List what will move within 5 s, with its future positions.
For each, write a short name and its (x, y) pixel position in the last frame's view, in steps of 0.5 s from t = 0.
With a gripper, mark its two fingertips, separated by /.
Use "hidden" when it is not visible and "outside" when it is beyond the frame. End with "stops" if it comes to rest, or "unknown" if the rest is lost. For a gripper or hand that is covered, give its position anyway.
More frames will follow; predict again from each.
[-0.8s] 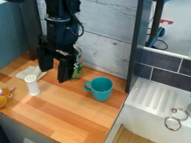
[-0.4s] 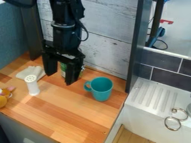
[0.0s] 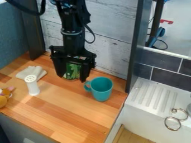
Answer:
teal plastic cup: (100, 89) (100, 89) (100, 89) (102, 90) (104, 93) (93, 89) (68, 93) (56, 98) (45, 104) (36, 108) (37, 106)
black robot gripper: (61, 77)/(83, 82) (74, 81)/(96, 83) (81, 87)/(103, 86) (84, 94)/(105, 91) (88, 98)/(98, 94) (79, 94)/(86, 92) (54, 100)/(60, 97) (42, 105)/(49, 103) (30, 111)/(37, 108) (20, 112)/(29, 109) (14, 95)/(33, 92)

